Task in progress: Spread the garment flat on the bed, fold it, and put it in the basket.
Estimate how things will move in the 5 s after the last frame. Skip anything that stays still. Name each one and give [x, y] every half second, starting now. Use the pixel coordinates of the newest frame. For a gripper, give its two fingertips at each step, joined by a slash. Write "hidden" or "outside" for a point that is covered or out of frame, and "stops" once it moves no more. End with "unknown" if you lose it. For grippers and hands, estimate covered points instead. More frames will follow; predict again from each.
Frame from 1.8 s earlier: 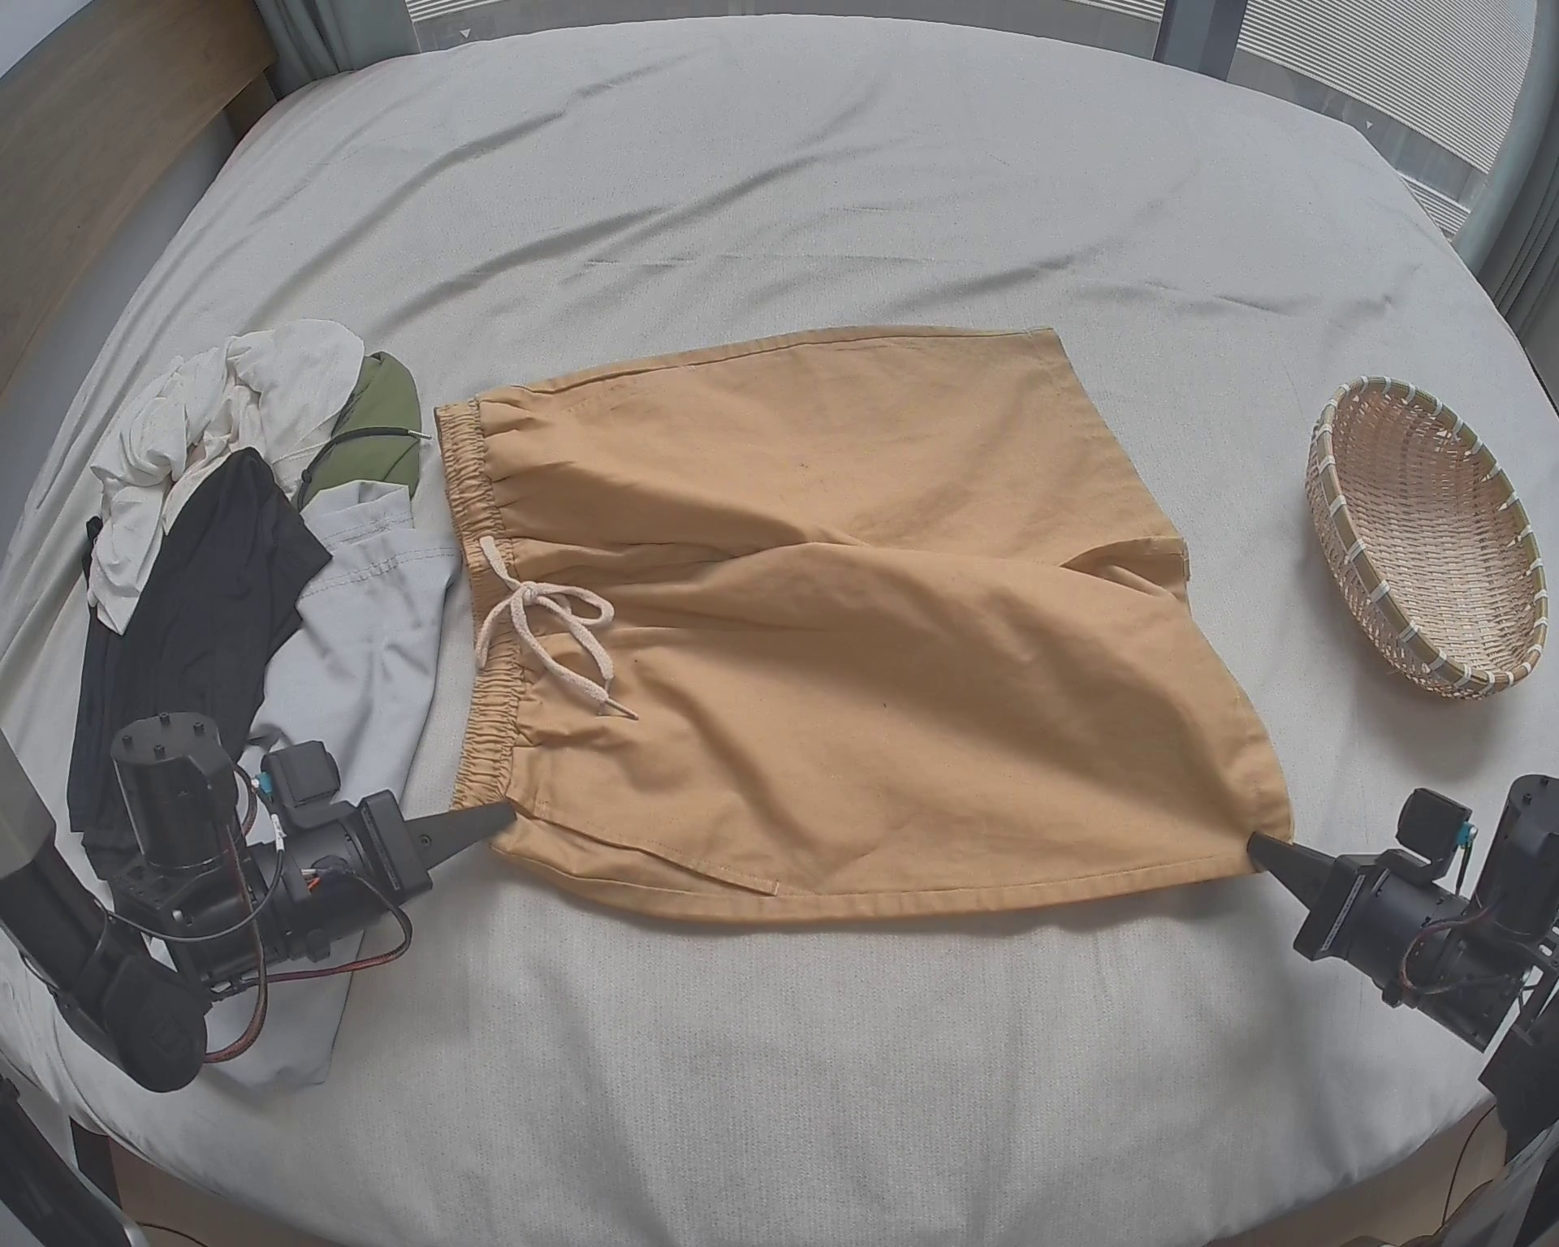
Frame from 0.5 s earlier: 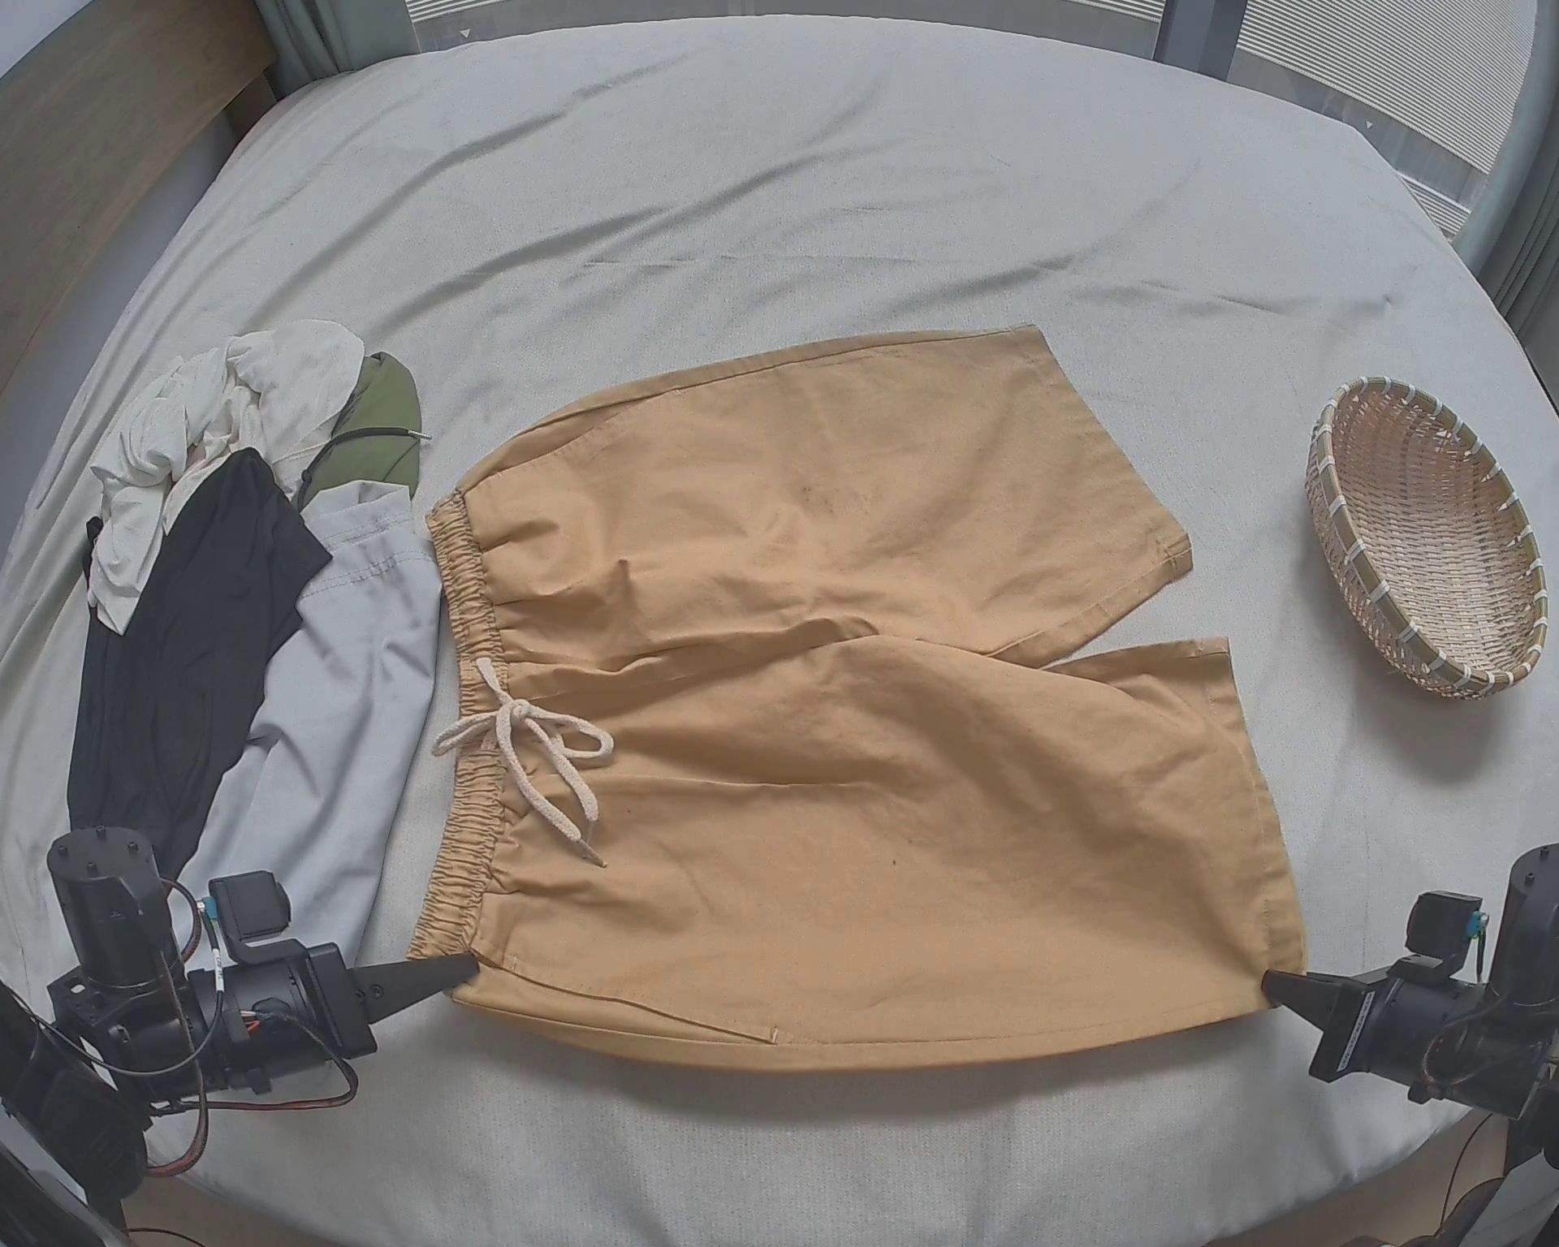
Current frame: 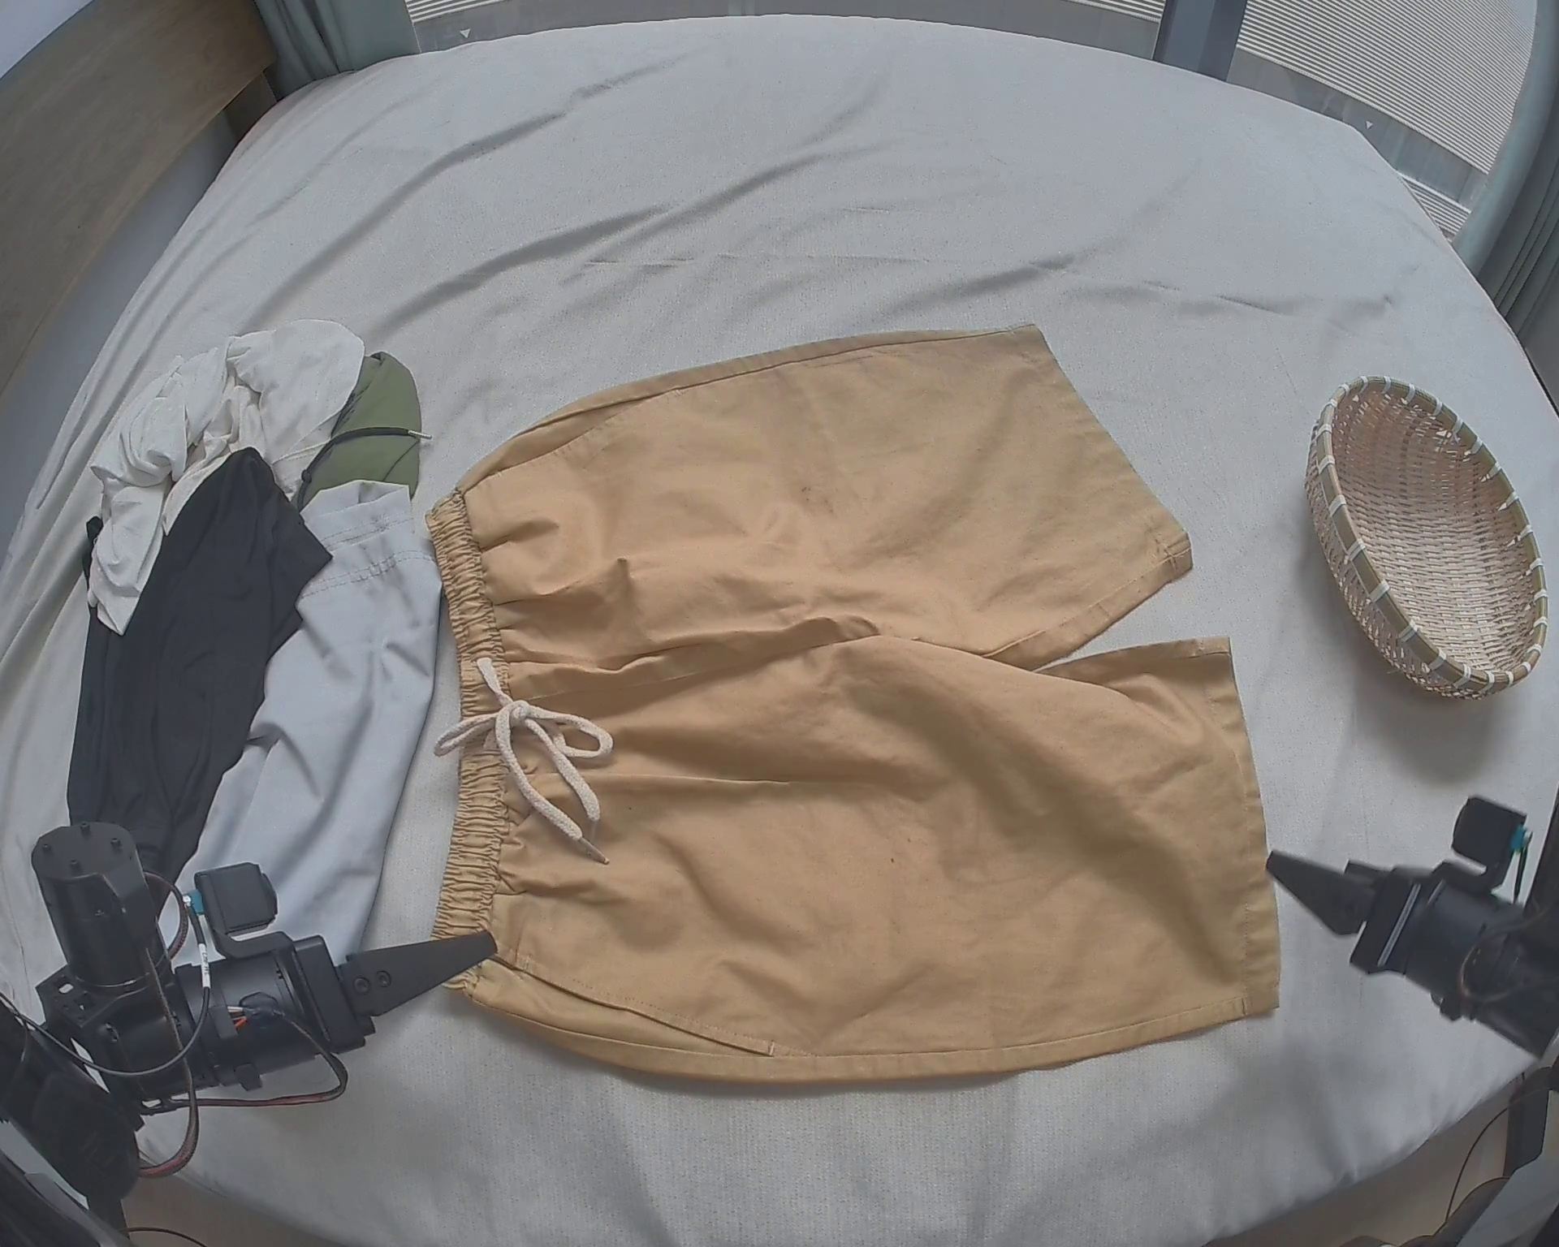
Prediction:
robot's left gripper: [434, 956]/[487, 943] [430, 961]/[481, 947] [432, 963]/[481, 948] [435, 971]/[485, 956] [438, 978]/[489, 963] [443, 982]/[496, 966] [478, 974]/[482, 972] [470, 974]/[494, 966] [466, 941]/[501, 927] [483, 947]/[487, 945] [481, 960]/[486, 958]
robot's right gripper: [1286, 822]/[1359, 835] [1240, 629]/[1315, 664] [1193, 648]/[1258, 665] [1240, 636]/[1244, 637] [1250, 628]/[1259, 630] [1250, 630]/[1325, 651] [1268, 670]/[1341, 687] [1266, 787]/[1338, 789] [1265, 793]/[1336, 795] [1249, 842]/[1322, 844] [1244, 944]/[1318, 935]

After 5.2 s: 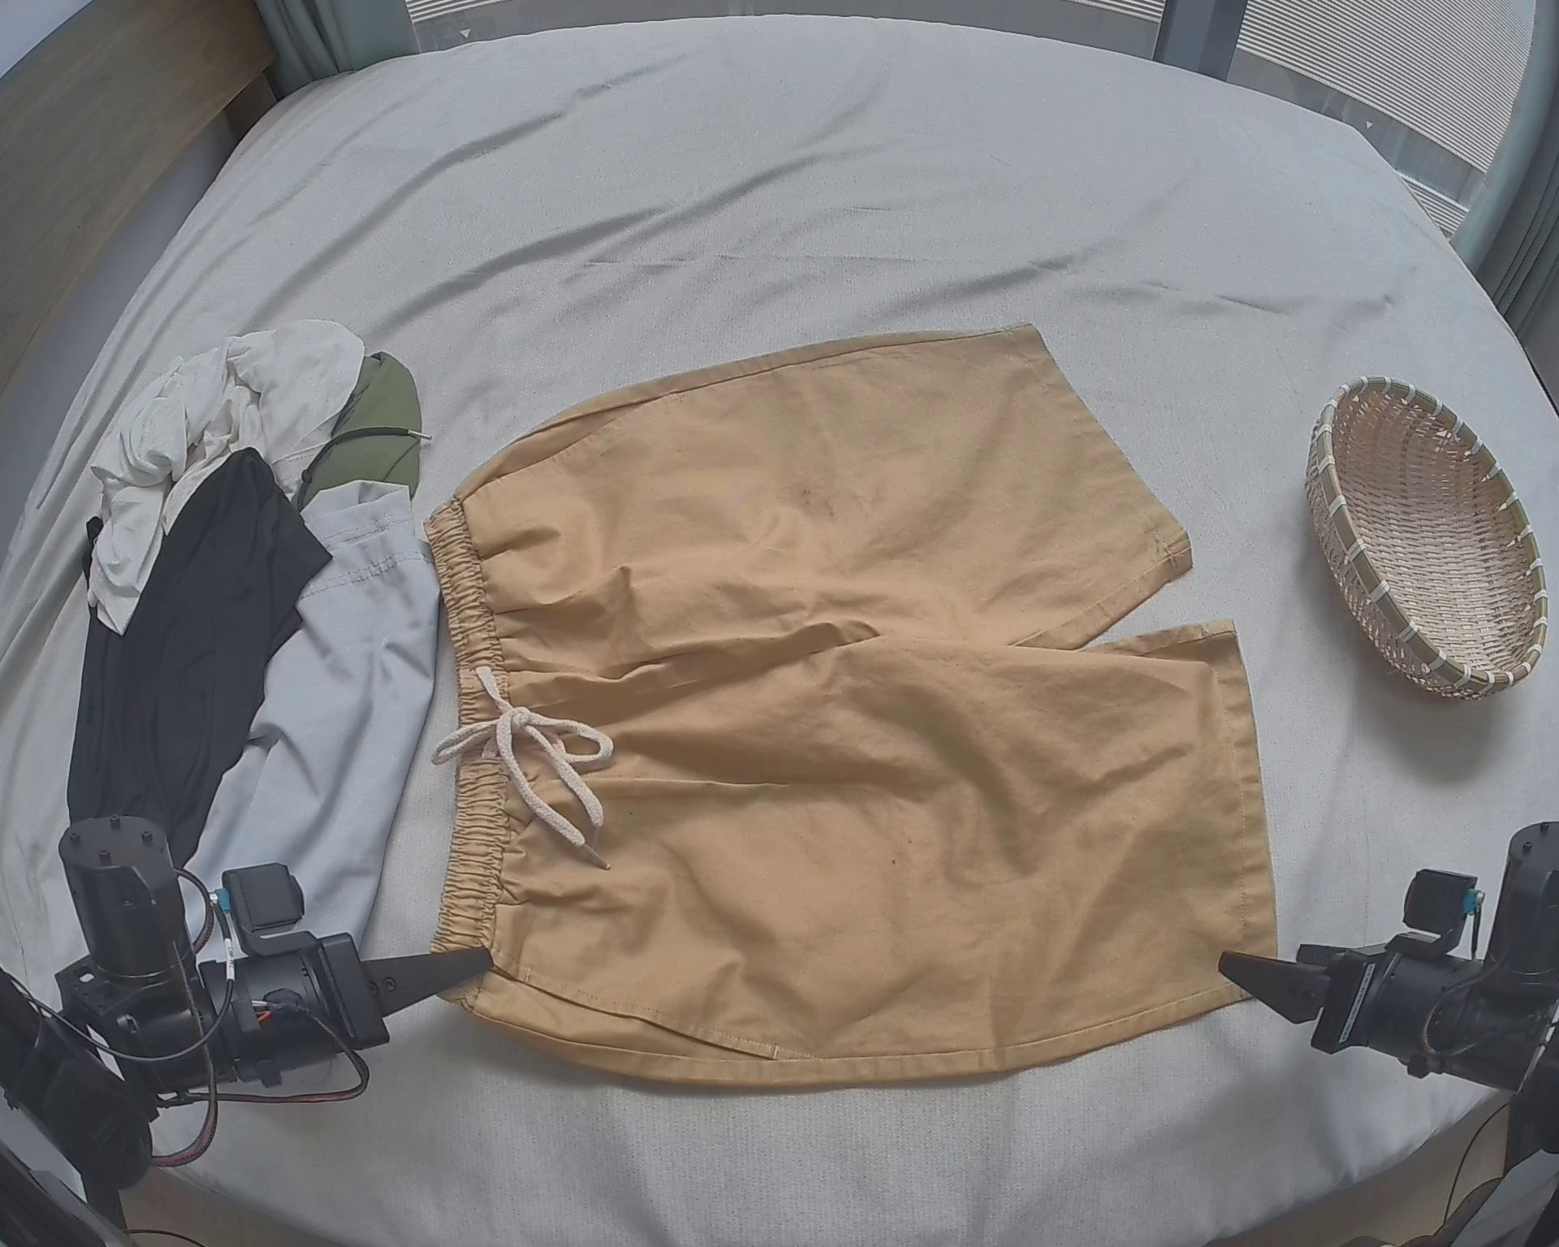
tan drawstring shorts: [843, 721] [843, 721] [845, 743] [845, 790] [836, 770] [826, 667] [824, 621] [810, 612] [801, 604] [794, 606] [779, 602]
robot's left gripper: [481, 961]/[486, 960] [483, 956]/[488, 955] [496, 1026]/[501, 1025] [481, 1147]/[487, 1148] [442, 988]/[447, 990] [379, 777]/[383, 774] [364, 725]/[369, 721] [386, 696]/[391, 690] [398, 688]/[403, 680] [392, 729]/[400, 718] [328, 774]/[381, 689]
robot's right gripper: [1226, 951]/[1303, 943] [1226, 958]/[1233, 958] [1243, 1006]/[1247, 1006] [1287, 1075]/[1292, 1073] [1368, 812]/[1371, 812] [1366, 451]/[1368, 455] [1261, 358]/[1265, 362] [1166, 360]/[1171, 364] [1120, 351]/[1125, 355] [1071, 347]/[1100, 368] [1071, 346]/[1150, 409]

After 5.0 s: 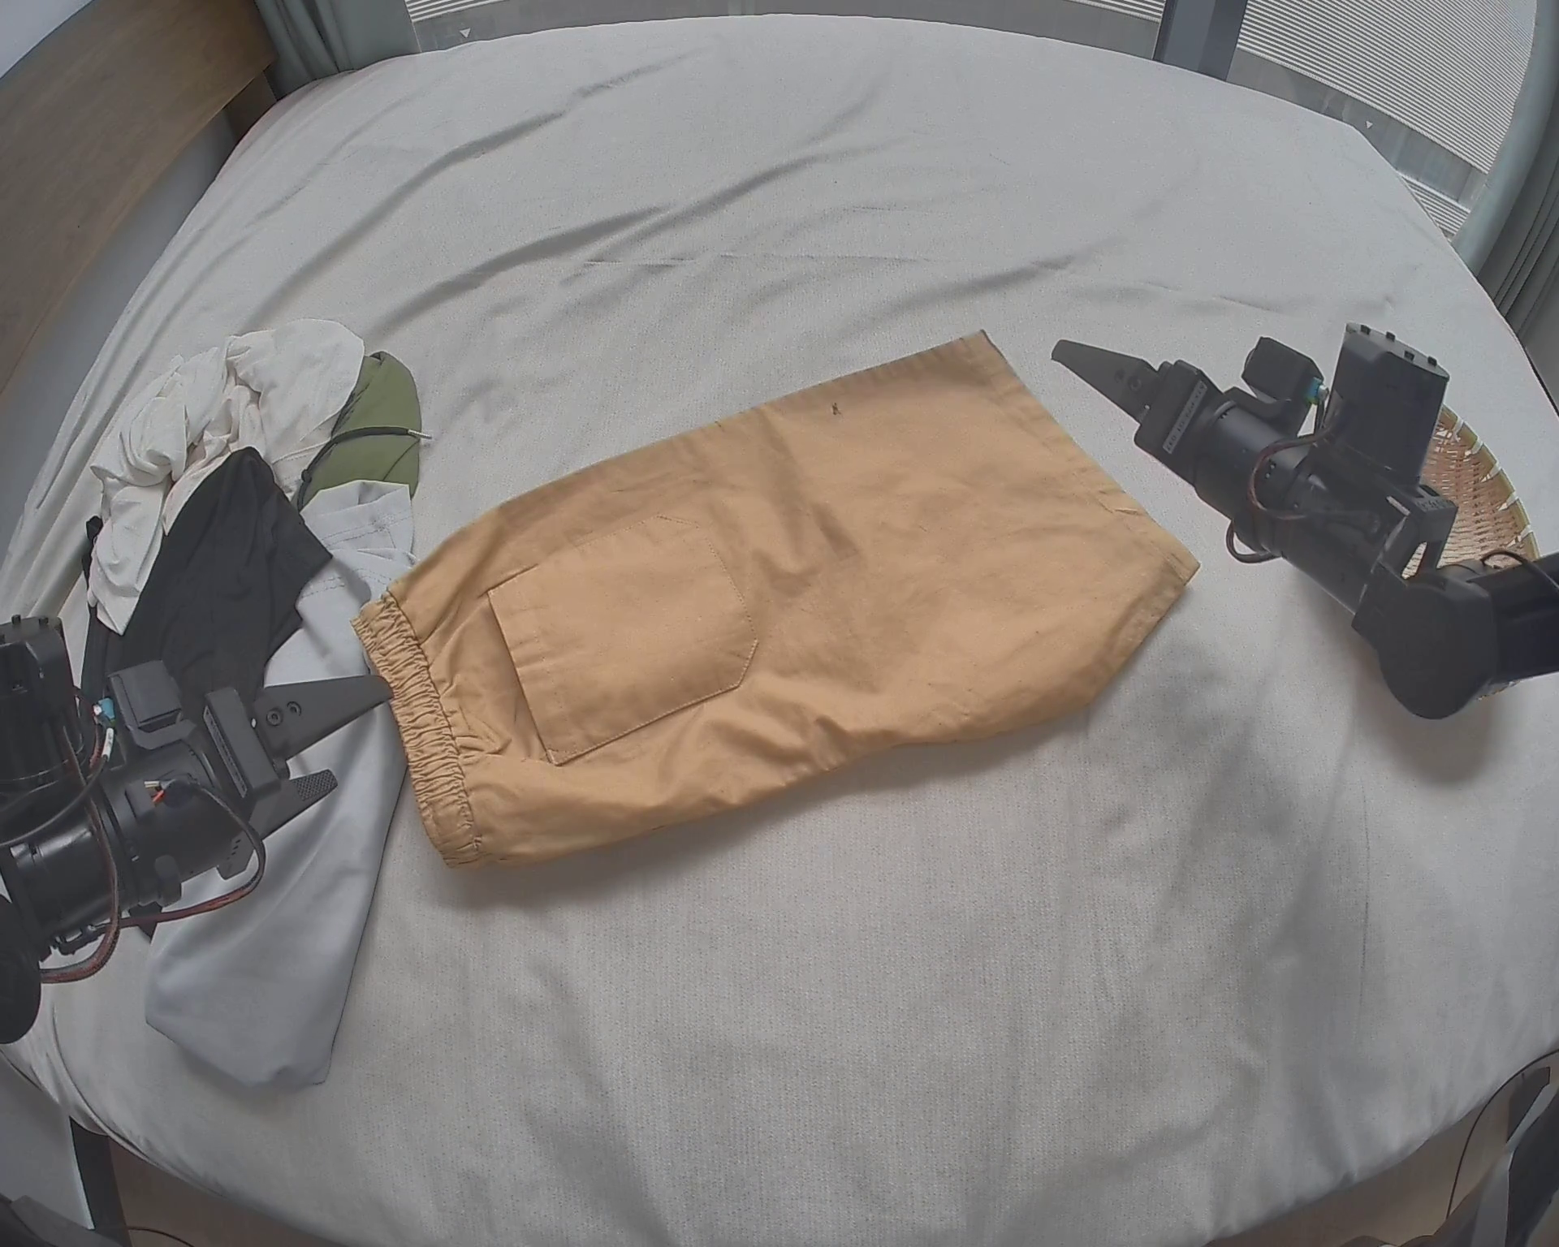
tan drawstring shorts: [779, 602] [779, 602] [779, 602] [779, 602] [795, 603] [845, 616] [873, 625] [872, 626] [856, 646] [829, 678] [801, 711]
robot's left gripper: [328, 774]/[381, 689] [336, 808]/[381, 733] [338, 818]/[382, 747] [339, 818]/[383, 747] [356, 823]/[401, 752] [383, 840]/[428, 772] [447, 805]/[502, 745] [501, 789]/[565, 734] [560, 758]/[624, 697] [588, 745]/[597, 735] [491, 841]/[499, 830]
robot's right gripper: [1071, 346]/[1150, 409] [1116, 529]/[1191, 590] [1084, 552]/[1157, 610] [1052, 507]/[1112, 581] [1129, 529]/[1132, 534] [1233, 554]/[1236, 558] [1242, 554]/[1283, 605] [1325, 560]/[1373, 635] [1362, 559]/[1402, 636] [1359, 580]/[1399, 654] [1353, 587]/[1393, 660]

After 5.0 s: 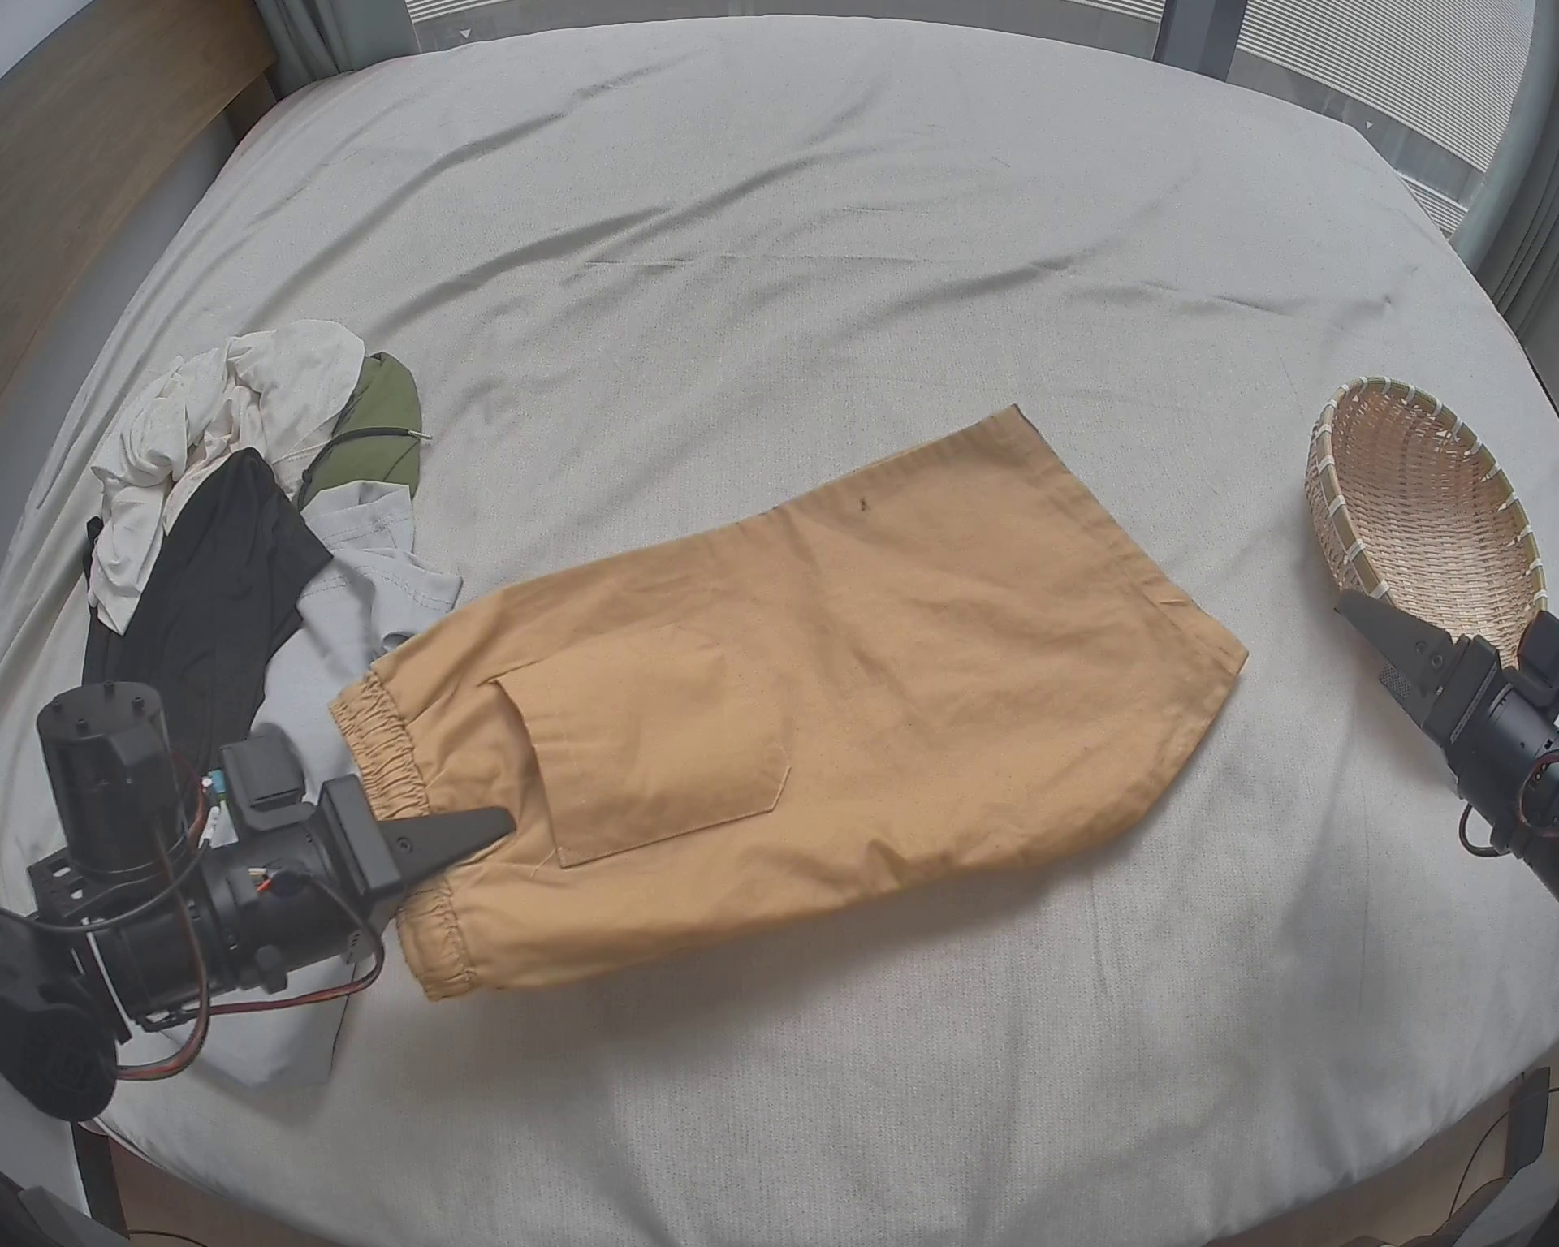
tan drawstring shorts: [801, 711] [728, 779] [745, 757] [862, 719] [933, 706] [940, 716] [938, 723] [945, 723] [945, 723] [945, 723] [965, 726]
robot's left gripper: [491, 841]/[499, 830] [391, 873]/[400, 865] [515, 784]/[527, 776] [789, 645]/[807, 635] [999, 621]/[1020, 612] [1034, 650]/[1066, 639] [915, 693]/[1055, 642] [798, 724]/[938, 670] [559, 822]/[659, 785] [487, 864]/[565, 842] [459, 922]/[530, 919]
robot's right gripper: [1353, 587]/[1393, 660] [1352, 594]/[1392, 666] [1346, 603]/[1386, 673] [1338, 601]/[1378, 670] [1331, 593]/[1372, 662] [1330, 594]/[1371, 662] [1314, 644]/[1358, 707] [1247, 735]/[1300, 784] [1155, 761]/[1220, 803] [1096, 747]/[1165, 786] [1034, 714]/[1102, 759]

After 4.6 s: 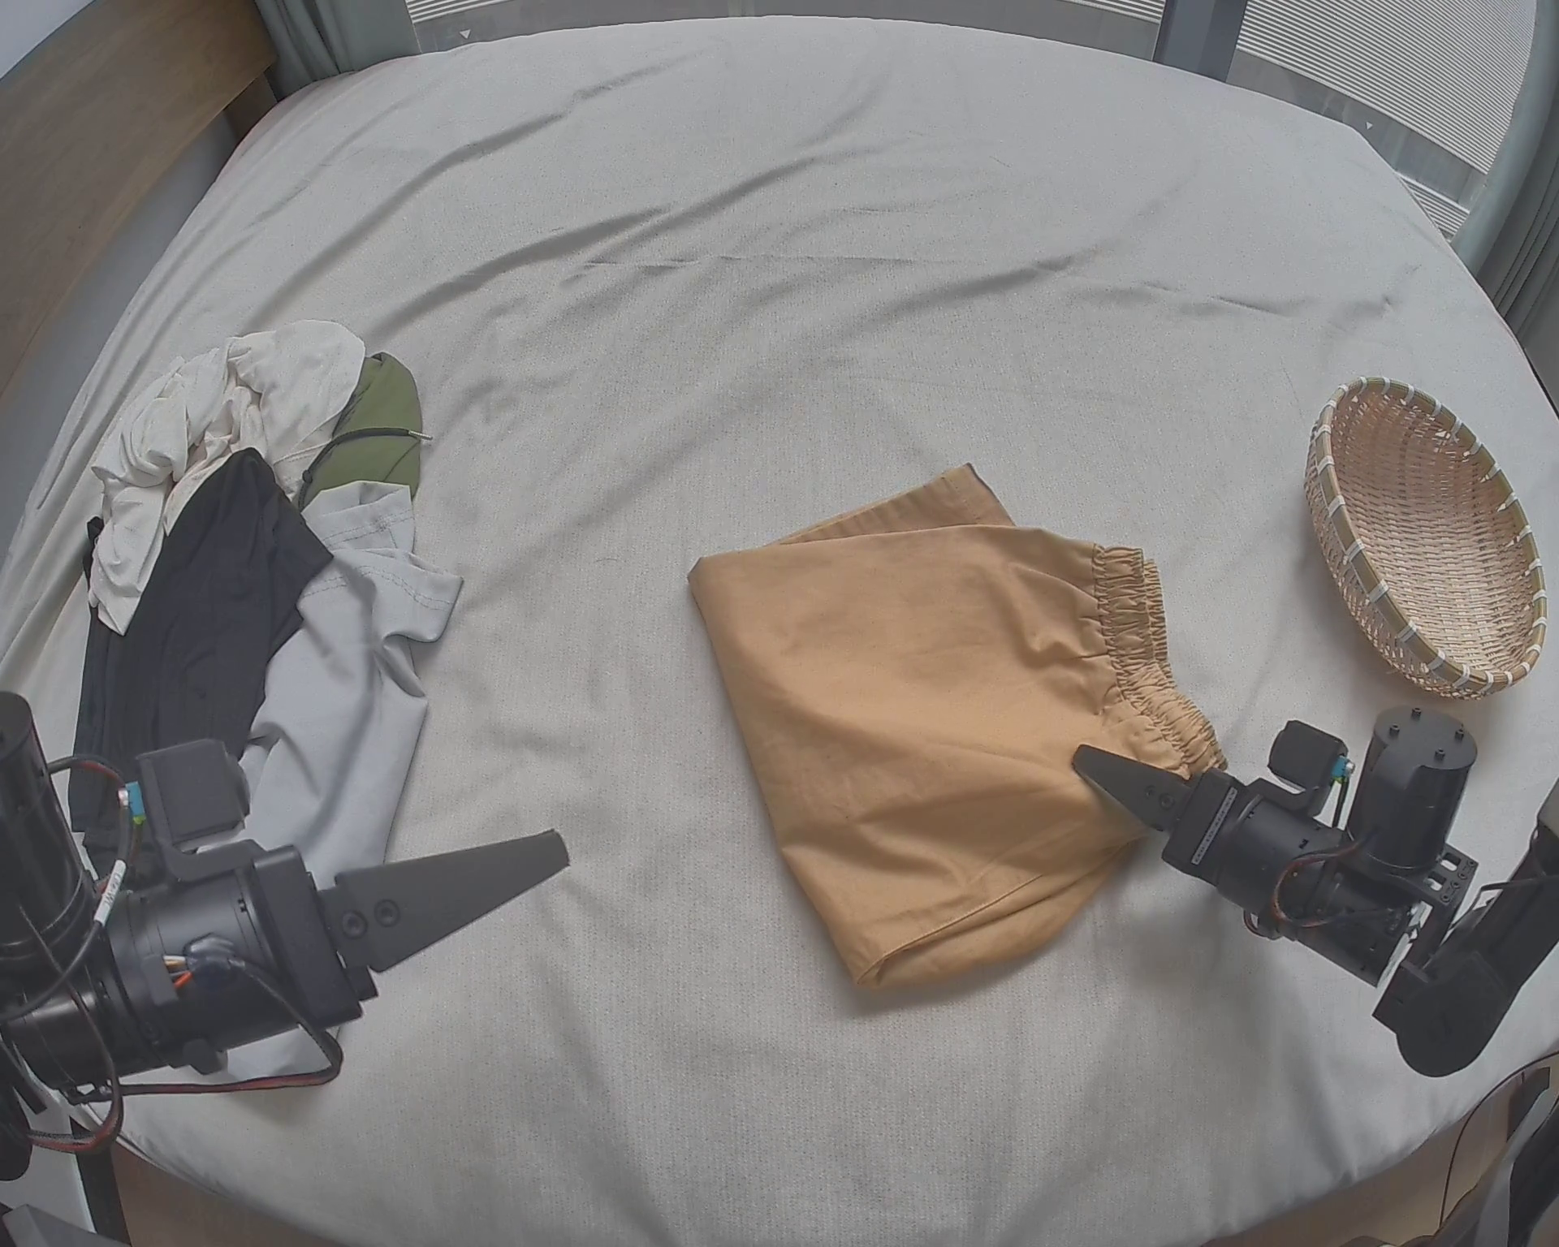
tan drawstring shorts: [945, 723] [969, 726] [994, 729] [1091, 697] [1263, 512] [1381, 392] [1416, 402] [1427, 434] [1427, 476] [1425, 495] [1422, 501]
robot's left gripper: [477, 876]/[552, 859] [457, 931]/[528, 930] [448, 941]/[516, 941] [432, 925]/[495, 920] [432, 928]/[495, 924] [433, 938]/[496, 936] [432, 942]/[495, 941] [432, 953]/[494, 956] [430, 953]/[490, 958] [425, 928]/[479, 936] [393, 1001]/[391, 1085]
robot's right gripper: [1078, 745]/[1147, 783] [1034, 714]/[1098, 757] [1092, 713]/[1099, 718] [1229, 643]/[1233, 648] [1399, 367]/[1399, 378] [1480, 265]/[1485, 277] [1499, 311]/[1505, 321] [1522, 372]/[1529, 382] [1497, 435]/[1551, 508] [1528, 469]/outside [1499, 788]/[1539, 769]

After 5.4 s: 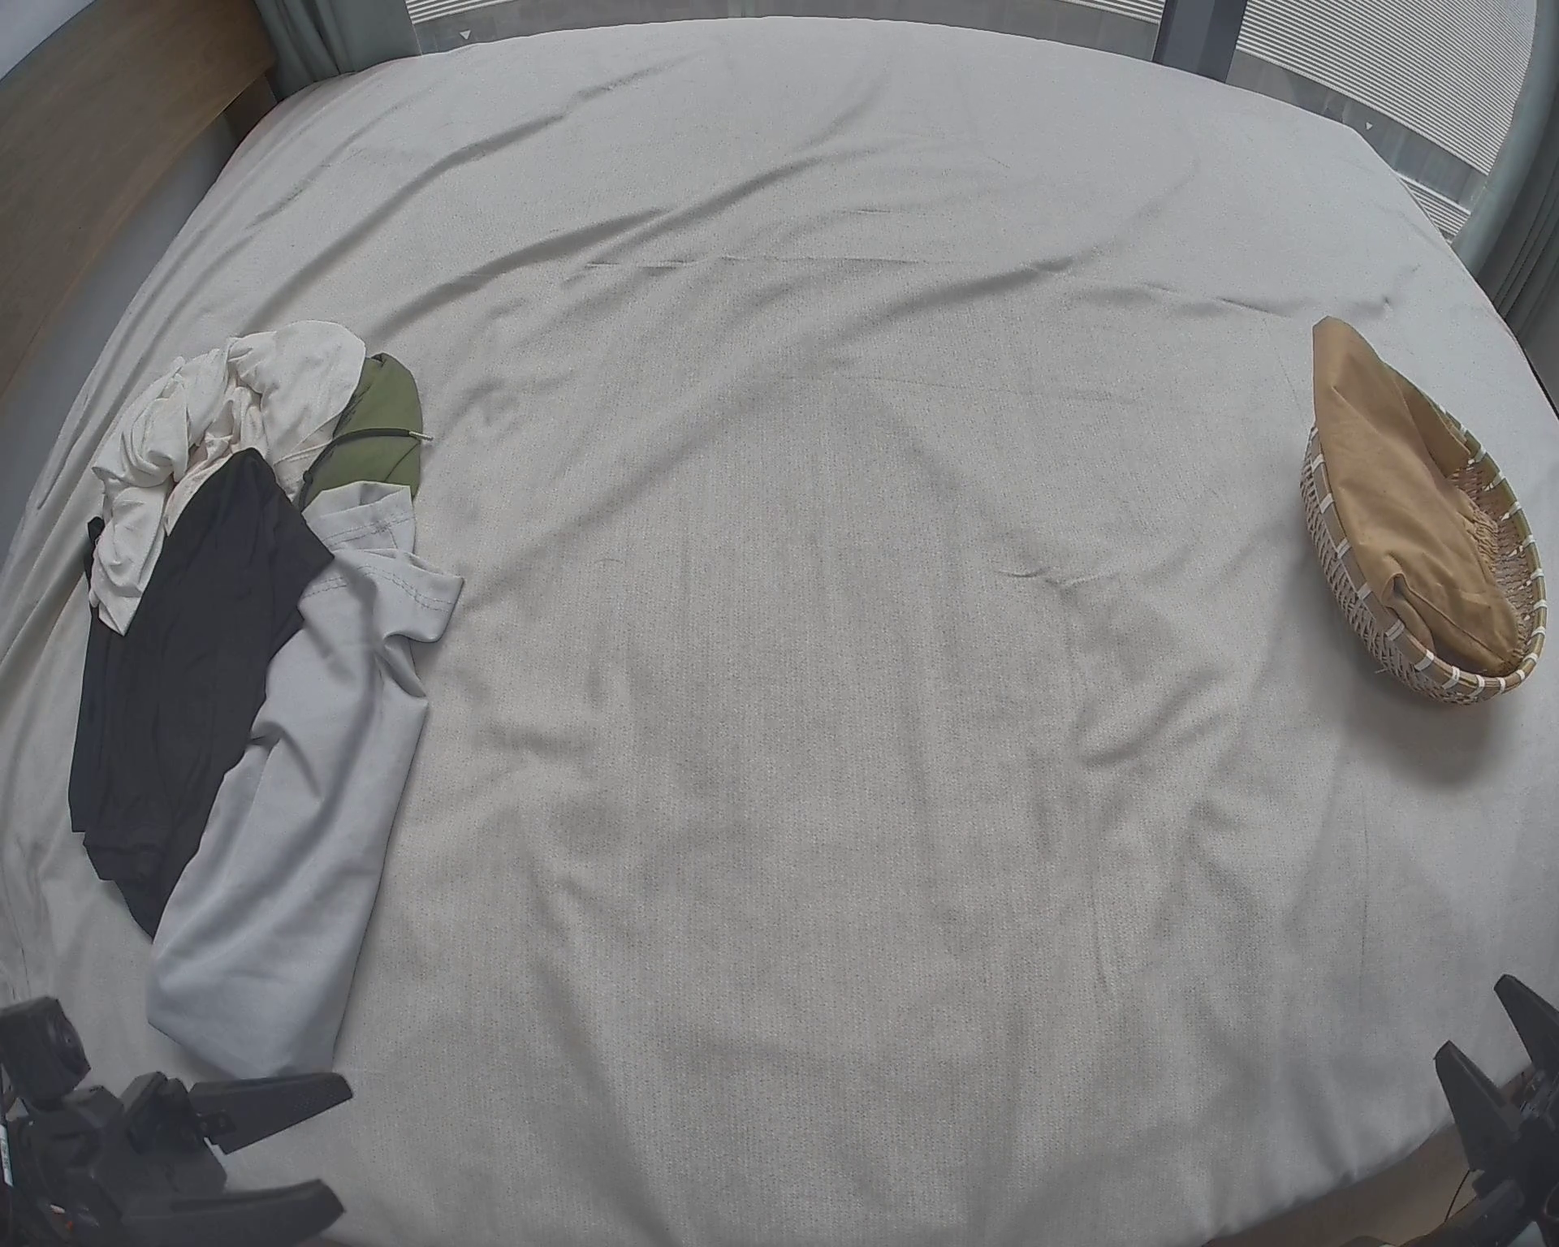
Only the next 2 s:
robot's left gripper: [328, 1087]/[318, 1206] [145, 1056]/[224, 1138] [51, 1029]/[155, 1077] [32, 1019]/[147, 1078] [73, 1043]/[185, 1111]
robot's right gripper: [1455, 1038]/[1512, 977] [1493, 1013]/outside [1484, 1026]/outside stops

